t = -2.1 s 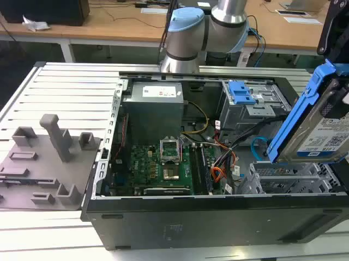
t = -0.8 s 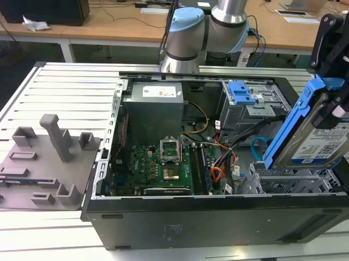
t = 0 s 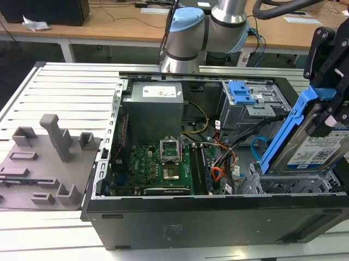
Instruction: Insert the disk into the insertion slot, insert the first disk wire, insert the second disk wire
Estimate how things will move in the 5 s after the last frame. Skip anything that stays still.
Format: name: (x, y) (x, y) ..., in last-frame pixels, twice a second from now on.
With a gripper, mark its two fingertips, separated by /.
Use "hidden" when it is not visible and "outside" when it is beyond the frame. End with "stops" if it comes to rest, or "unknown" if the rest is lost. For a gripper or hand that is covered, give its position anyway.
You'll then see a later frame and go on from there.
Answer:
hard disk in blue caddy: (319, 134) (317, 136) (316, 138) (314, 139) (312, 138) (311, 137) (309, 136) (307, 139) (305, 142) (303, 144) (302, 146)
gripper: (307, 114)/(318, 129) (306, 117)/(316, 131) (304, 119)/(314, 133) (303, 121)/(312, 136) (301, 120)/(310, 134) (299, 117)/(308, 130) (298, 118)/(307, 132) (296, 121)/(304, 134) (294, 125)/(302, 138) (292, 127)/(300, 140) (291, 129)/(299, 141)

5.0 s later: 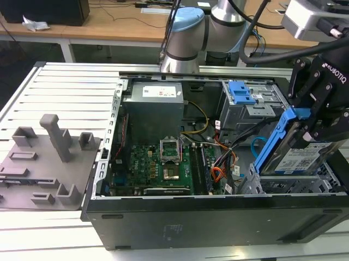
hard disk in blue caddy: (302, 146) (300, 148) (299, 150) (297, 153) (295, 155) (294, 157) (291, 163) (287, 170) (283, 177) (279, 183) (279, 183)
gripper: (291, 129)/(299, 141) (290, 130)/(298, 143) (289, 132)/(296, 145) (287, 135)/(294, 148) (285, 138)/(292, 151) (284, 139)/(292, 152) (284, 137)/(292, 153) (287, 145)/(288, 146) (287, 146)/(287, 146) (290, 146)/(290, 146) (297, 144)/(298, 145)

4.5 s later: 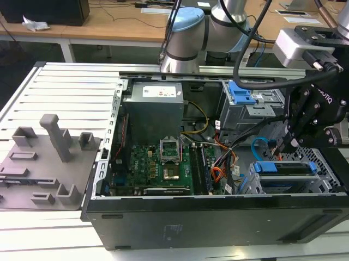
gripper: (290, 146)/(290, 146) (297, 144)/(298, 145) (300, 145)/(300, 145) (299, 146)/(299, 147) (297, 149)/(297, 149) (295, 151)/(296, 152) (295, 152)/(295, 153) (295, 152)/(295, 153) (295, 152)/(295, 153) (294, 150)/(296, 155) (292, 147)/(299, 159)

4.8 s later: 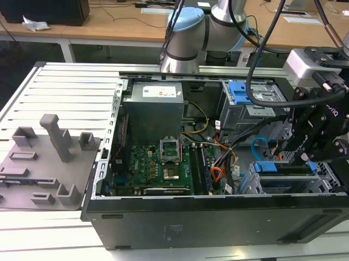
gripper: (292, 147)/(298, 158) (294, 146)/(301, 158) (295, 138)/(302, 150) (291, 131)/(297, 141) (287, 124)/(293, 134) (285, 121)/(290, 130) (282, 116)/(287, 126) (281, 117)/(286, 126) (280, 119)/(285, 129) (281, 123)/(287, 132) (284, 127)/(290, 138)

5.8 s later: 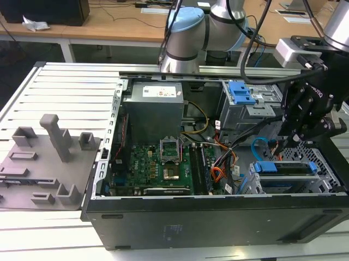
black power connector with red and orange wires: (284, 144) (284, 144) (284, 144) (284, 144) (284, 145) (287, 151) (290, 156) (292, 158) (293, 160) (295, 162) (295, 163)
gripper: (285, 132)/(291, 142) (284, 136)/(290, 146) (284, 137)/(290, 147) (285, 139)/(288, 144) (286, 140)/(288, 143) (287, 142)/(289, 145) (292, 151)/(294, 155) (296, 152)/(298, 156) (298, 152)/(300, 156) (297, 154)/(300, 158) (298, 156)/(300, 159)

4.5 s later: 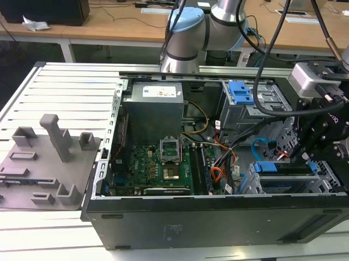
gripper: (297, 154)/(300, 158) (298, 156)/(300, 159) (298, 157)/(301, 160) (299, 156)/(301, 160) (299, 154)/(302, 158) (298, 155)/(300, 158) (298, 156)/(300, 159) (298, 157)/(300, 161) (298, 157)/(300, 161) (299, 154)/(303, 161) (308, 142)/(312, 150)

